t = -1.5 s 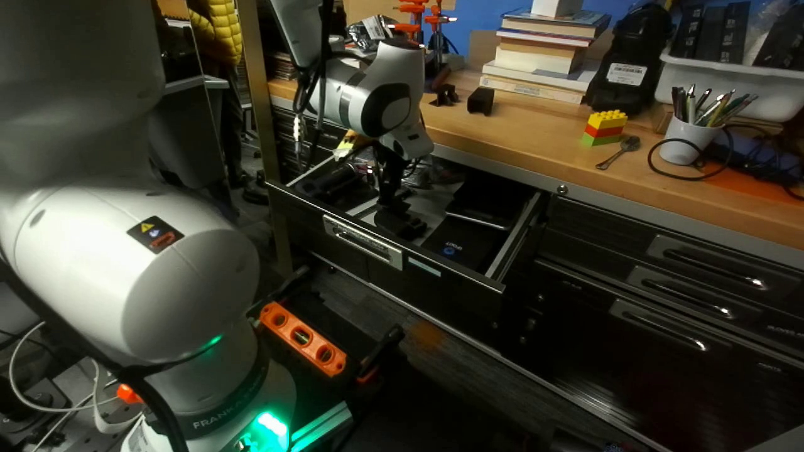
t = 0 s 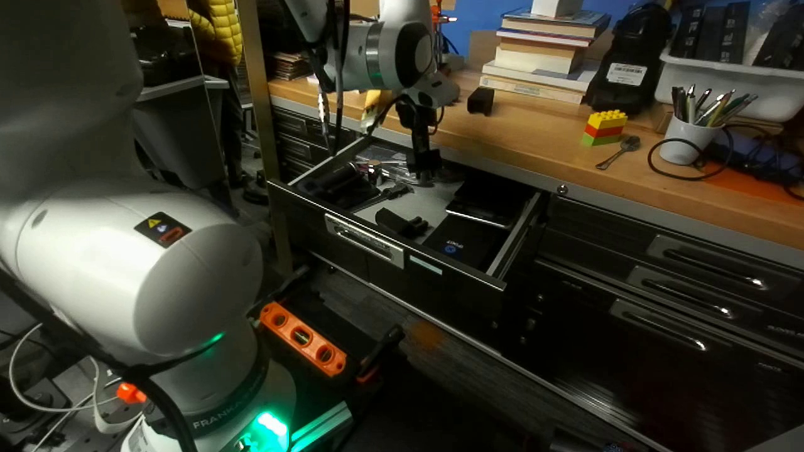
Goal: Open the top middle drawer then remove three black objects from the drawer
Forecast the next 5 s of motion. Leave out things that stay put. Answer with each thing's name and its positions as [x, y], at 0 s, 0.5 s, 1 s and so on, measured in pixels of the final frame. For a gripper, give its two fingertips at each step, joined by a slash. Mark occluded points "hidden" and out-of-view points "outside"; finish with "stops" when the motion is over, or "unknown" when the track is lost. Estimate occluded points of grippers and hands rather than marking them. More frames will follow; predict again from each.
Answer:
small black plastic bracket: [425, 162] [449, 117] [482, 97] [515, 109] [528, 116] [528, 113] [529, 118] stops
gripper: [424, 174]/[424, 172] [450, 126]/[449, 124] [485, 105]/[484, 103] [522, 123]/[521, 121] [535, 129]/[533, 128] [539, 126]/[531, 120] [539, 120]/[524, 110] [531, 112]/[511, 103] [526, 88]/[493, 83] [531, 94]/[488, 87] [487, 130]/[441, 114]

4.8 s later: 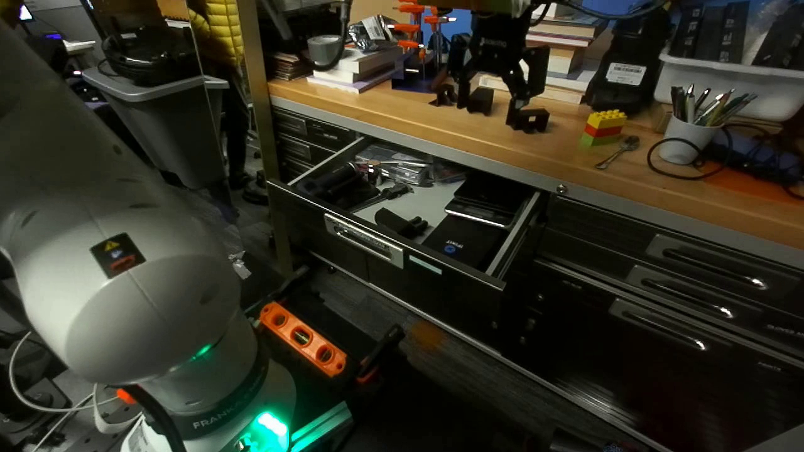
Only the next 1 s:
gripper: [514, 122]/[467, 109] [455, 126]/[407, 110] [438, 107]/[388, 93]

